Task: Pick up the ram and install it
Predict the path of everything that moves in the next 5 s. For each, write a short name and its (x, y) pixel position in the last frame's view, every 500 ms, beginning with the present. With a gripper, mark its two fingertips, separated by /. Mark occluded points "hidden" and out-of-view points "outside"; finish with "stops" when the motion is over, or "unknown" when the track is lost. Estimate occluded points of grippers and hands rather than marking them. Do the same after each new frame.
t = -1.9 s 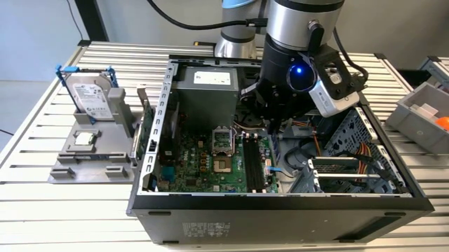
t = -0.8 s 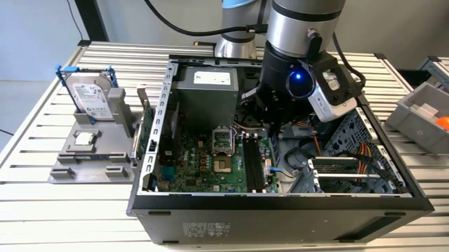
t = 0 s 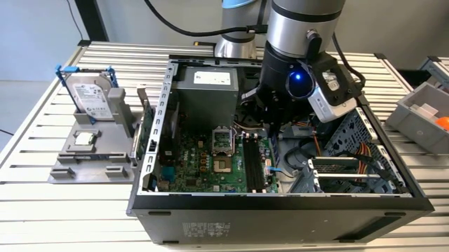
RAM stick: (273, 149) (272, 151) (271, 153) (271, 154) (271, 154) (271, 155) (269, 157) (267, 159) (266, 160) stops
gripper: (271, 135)/(271, 135) (270, 137)/(270, 137) (270, 139)/(270, 139) (271, 138)/(271, 138) (271, 139)/(271, 139) (270, 142)/(270, 142) (269, 145)/(269, 145) (268, 146)/(268, 146) (266, 148)/(266, 148) (264, 149)/(264, 149) (263, 151)/(263, 151)

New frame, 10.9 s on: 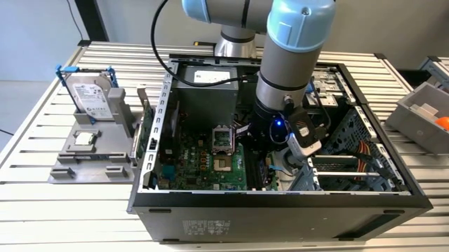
gripper: (260, 158)/(260, 158) (260, 159)/(260, 159) (259, 160)/(259, 160) (259, 160)/(259, 160) (280, 155)/(241, 155) (282, 149)/(243, 149) (284, 146)/(244, 145) (263, 149)/(263, 149) stops

